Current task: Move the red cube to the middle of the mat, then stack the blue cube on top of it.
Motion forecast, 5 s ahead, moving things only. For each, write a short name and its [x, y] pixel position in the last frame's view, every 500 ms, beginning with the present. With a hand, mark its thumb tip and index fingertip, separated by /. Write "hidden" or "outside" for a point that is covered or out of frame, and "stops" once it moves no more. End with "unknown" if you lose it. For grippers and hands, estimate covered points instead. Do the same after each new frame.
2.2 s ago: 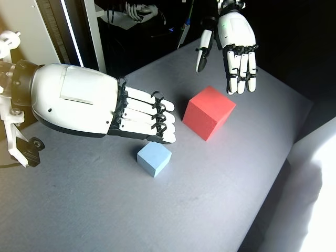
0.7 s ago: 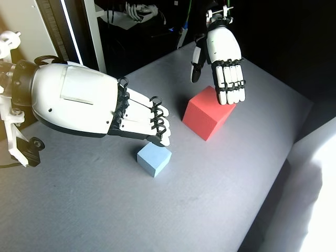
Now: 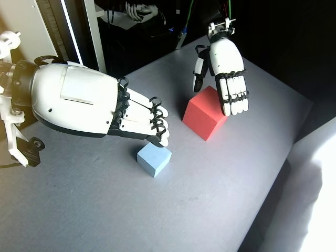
red cube: [208, 113] [210, 115] [211, 115] [210, 115] [211, 111] [214, 108] [210, 109] [197, 114] [193, 117] [191, 120] [191, 123]
left robot hand: [112, 97]/[167, 115] [113, 97]/[167, 116] [113, 98]/[166, 116] [113, 98]/[165, 117] [114, 98]/[164, 118] [115, 100]/[163, 119] [115, 101]/[163, 120] stops
right robot hand: [196, 92]/[227, 115] [199, 97]/[227, 123] [200, 101]/[227, 127] [201, 102]/[227, 127] [203, 99]/[227, 127] [204, 96]/[229, 125] [199, 96]/[229, 125] [186, 101]/[216, 132] [181, 104]/[212, 135] [180, 106]/[210, 137] [179, 107]/[214, 138]

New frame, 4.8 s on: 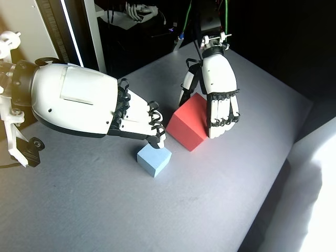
light blue cube: [154, 158] [154, 158] [154, 158] [154, 158] [154, 158] [154, 158] [154, 158] [154, 158] [154, 158] [154, 158] [162, 159]
left robot hand: [117, 103]/[161, 121] [117, 103]/[161, 121] [120, 108]/[167, 139] [134, 120]/[188, 143] [146, 123]/[193, 150] [145, 133]/[185, 161] [148, 136]/[185, 164] [149, 140]/[184, 168] [146, 145]/[181, 171] [144, 149]/[174, 170] [150, 151]/[178, 170]
right robot hand: [181, 108]/[212, 138] [175, 107]/[218, 139] [175, 101]/[224, 132] [187, 85]/[234, 117] [198, 71]/[229, 103] [208, 74]/[243, 102] [211, 76]/[252, 102] [207, 73]/[240, 97] [198, 67]/[212, 89] stops

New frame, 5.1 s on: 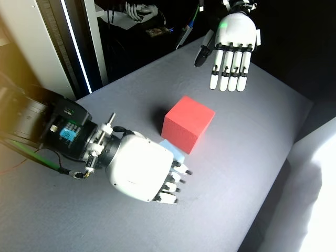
light blue cube: [166, 159] hidden hidden hidden hidden hidden hidden hidden hidden [196, 100] [196, 100]
left robot hand: [153, 151]/[183, 170] [176, 130]/[207, 139] [188, 106]/[217, 105] [190, 97]/[218, 93] [186, 102]/[215, 100] [185, 101]/[214, 99] [183, 98]/[221, 99] [180, 96]/[236, 101] [183, 96]/[244, 103] [179, 97]/[238, 111] [138, 99]/[185, 121]
right robot hand: [196, 66]/[213, 89] [199, 66]/[219, 91] [199, 65]/[222, 91] [204, 67]/[224, 92] [205, 68]/[223, 92] [205, 68]/[224, 92] [205, 67]/[224, 92] [205, 67]/[225, 92] [206, 67]/[226, 92] [206, 68]/[225, 92] [204, 69]/[220, 90]

